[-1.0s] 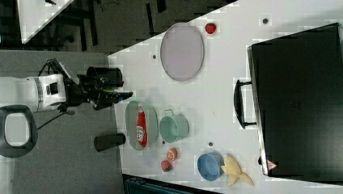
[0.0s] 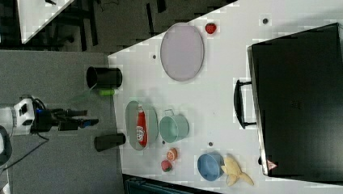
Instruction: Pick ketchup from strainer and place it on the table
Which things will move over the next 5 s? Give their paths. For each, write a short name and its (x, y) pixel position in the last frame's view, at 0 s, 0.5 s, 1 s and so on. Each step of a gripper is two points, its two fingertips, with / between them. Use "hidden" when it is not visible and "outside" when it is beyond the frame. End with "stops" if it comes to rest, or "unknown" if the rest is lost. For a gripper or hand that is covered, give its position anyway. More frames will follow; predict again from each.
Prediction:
red ketchup bottle: (141, 128) (141, 128) (141, 128) (141, 128) (141, 128) (141, 127) (133, 118) (120, 103) (107, 88) (134, 75) (192, 66)
black robot gripper: (99, 122)/(87, 113) (103, 136)/(92, 133) (117, 138)/(108, 139) (134, 136)/(126, 139) (142, 138)/(135, 140) (146, 138)/(139, 140) (140, 131)/(133, 131) (128, 118)/(122, 118) (117, 106)/(111, 105) (143, 97)/(135, 94) (197, 92)/(189, 88)

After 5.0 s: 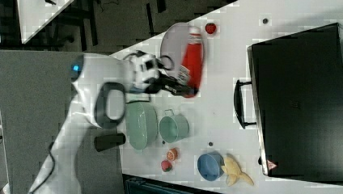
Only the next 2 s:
red ketchup bottle: (191, 65) (200, 76) (209, 87) (212, 92) (212, 92)
black robot gripper: (197, 92)/(189, 88) (200, 99)/(193, 95) (204, 107)/(197, 103) (189, 97)/(178, 90) (171, 81)/(154, 71)

